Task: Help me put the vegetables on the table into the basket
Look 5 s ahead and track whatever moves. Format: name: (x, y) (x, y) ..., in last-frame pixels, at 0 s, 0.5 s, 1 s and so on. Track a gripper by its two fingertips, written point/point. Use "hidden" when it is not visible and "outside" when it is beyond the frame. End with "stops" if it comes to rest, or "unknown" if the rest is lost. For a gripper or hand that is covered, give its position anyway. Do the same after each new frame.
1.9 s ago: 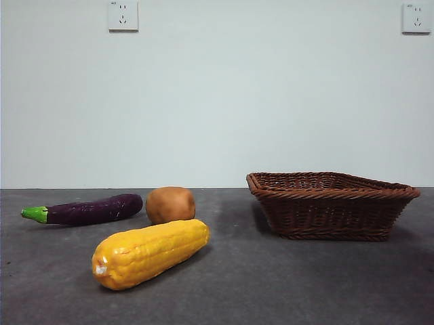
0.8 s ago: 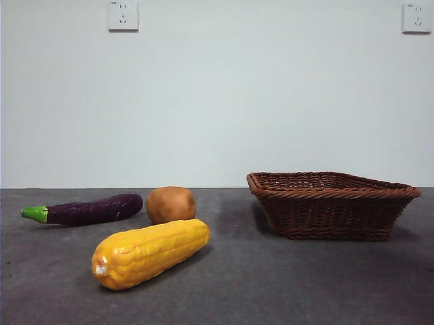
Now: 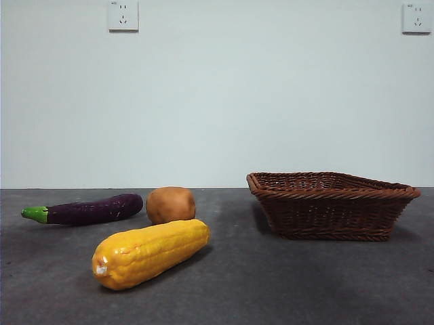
brown wicker basket: (332, 206) (332, 206) (332, 206) (332, 206) (332, 206) (332, 206) (343, 181) (355, 100) (359, 31) (359, 23) (365, 31)
yellow corn cob: (150, 253) (150, 253) (150, 253) (150, 253) (150, 253) (150, 253) (150, 253) (150, 253) (150, 253) (150, 253) (193, 56)
left gripper: outside outside outside (113, 116)/(118, 111) (127, 112)/(132, 107) (135, 110)/(140, 104) (127, 120)/(132, 115) (112, 165)/(142, 151) (127, 219)/(188, 207) (132, 248)/(179, 258) (172, 58)/(224, 53)
right gripper: outside outside outside (356, 81)/(425, 119) (342, 139)/(406, 160) (345, 184)/(390, 190) (369, 162)/(388, 161) (398, 79)/(409, 78) outside outside outside

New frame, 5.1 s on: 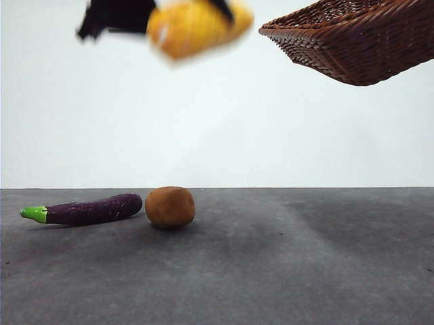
brown wicker basket: (366, 32) (341, 81) (325, 89) (374, 109) (384, 106) (383, 106) (382, 106) (379, 104) (367, 96) (341, 84) (334, 91)
yellow corn cob: (199, 28) (228, 2) (276, 97) (334, 118) (347, 112) (346, 111) (346, 111) (343, 108) hidden hidden hidden
brown potato: (170, 207) (170, 207) (170, 207) (170, 207) (170, 207) (170, 207) (167, 207) (167, 202) (237, 86) (265, 41) (242, 88)
left gripper: (178, 30)/(231, 22) (205, 6)/(247, 1) (206, 87)/(282, 40) (132, 80)/(194, 61) (137, 190)/(198, 171) (135, 202)/(195, 182) (137, 215)/(191, 196) (144, 210)/(190, 195) (214, 103)/(264, 70) (242, 55)/(299, 15) (196, 74)/(263, 39)
right gripper: outside (388, 51)/(401, 49) (361, 59)/(374, 57) (430, 73)/(433, 71) outside outside outside outside (420, 61)/(433, 60) (399, 49)/(412, 48) (385, 54)/(398, 53)

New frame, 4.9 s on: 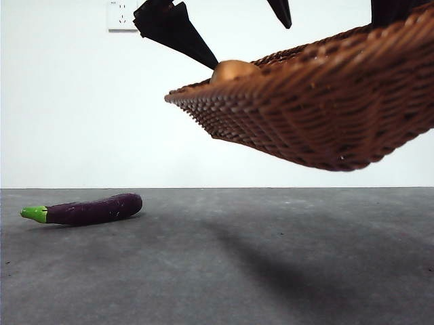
brown wicker basket: (330, 88) (350, 103) (356, 108) (354, 107) (353, 107) (352, 106) (349, 99) (342, 73) (338, 92) (340, 162) (337, 194)
yellow corn cob: hidden (325, 120) (323, 118) (320, 117) (319, 117) (318, 117) (316, 115) hidden hidden (293, 177) (294, 193)
brown potato: (237, 85) (264, 99) (273, 103) (270, 101) (269, 101) (269, 100) (269, 100) hidden (253, 96) (271, 148) (275, 175)
purple eggplant: (83, 211) (83, 211) (83, 211) (83, 211) (90, 211) (112, 146) (178, 23) (282, 24) (302, 77) (313, 153) (311, 184)
left gripper: (218, 68)/(289, 28) (107, 94)/(162, 82) (74, 162)/(115, 164) (85, 203)/(121, 211) (100, 208)/(125, 216) (120, 142)/(142, 141) (174, 18)/(201, 2) (254, 25)/(301, 0) (258, 11)/(310, 0) outside outside
right gripper: (381, 51)/(395, 50) (398, 65)/(410, 63) (403, 69)/(414, 68) (400, 69)/(411, 68) (399, 70)/(410, 68) (398, 70)/(409, 68) (393, 65)/(405, 64) (383, 46)/(396, 44) (382, 58)/(395, 56) (373, 137)/(385, 136) (366, 177)/(385, 177)

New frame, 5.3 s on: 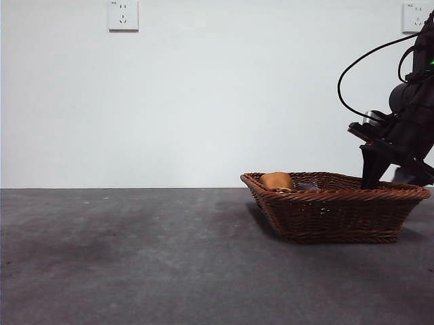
right gripper: (363, 194)/(387, 194) (386, 36)/(433, 41) outside outside outside outside outside (413, 30)/(433, 41) (412, 29)/(433, 39) (412, 28)/(433, 38) outside

